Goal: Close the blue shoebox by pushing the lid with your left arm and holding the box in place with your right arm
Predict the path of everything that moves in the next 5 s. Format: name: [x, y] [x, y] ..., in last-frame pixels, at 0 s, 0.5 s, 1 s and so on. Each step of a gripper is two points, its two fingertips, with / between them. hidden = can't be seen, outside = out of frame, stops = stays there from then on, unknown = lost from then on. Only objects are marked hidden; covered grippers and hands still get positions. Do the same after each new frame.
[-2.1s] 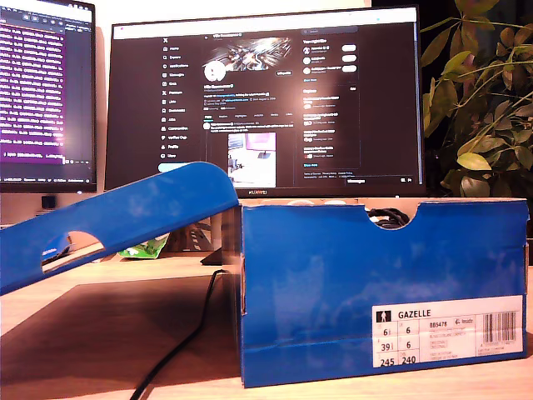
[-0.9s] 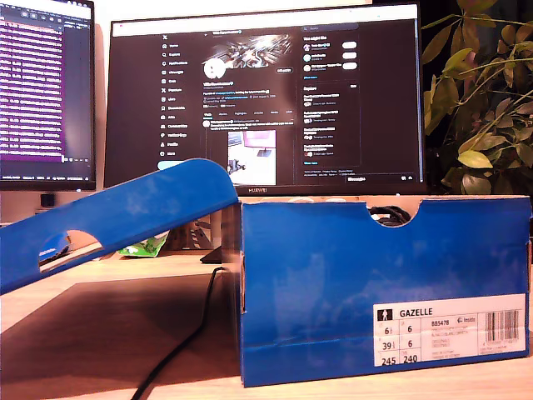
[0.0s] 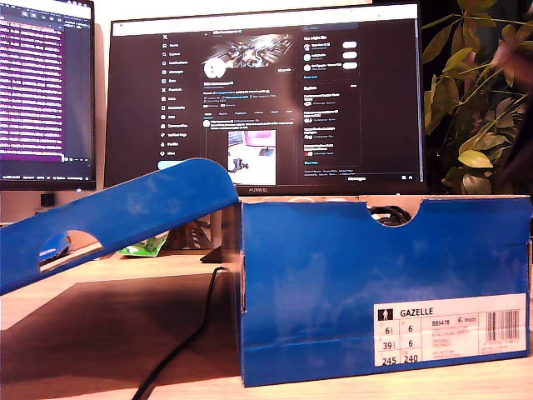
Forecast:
blue shoebox: [341, 279] [341, 279] [328, 272] [315, 264] [308, 256] [322, 256] [330, 263] [337, 272] [344, 282] [346, 286] [346, 286]
left gripper: outside outside outside outside [23, 76]/[154, 18] [79, 63]/[174, 7] outside outside outside outside outside
right gripper: outside [471, 262]/[483, 271] [452, 257]/[466, 265] [433, 251]/[449, 259] [429, 247]/[445, 255] [425, 141]/[439, 149] outside outside outside outside outside

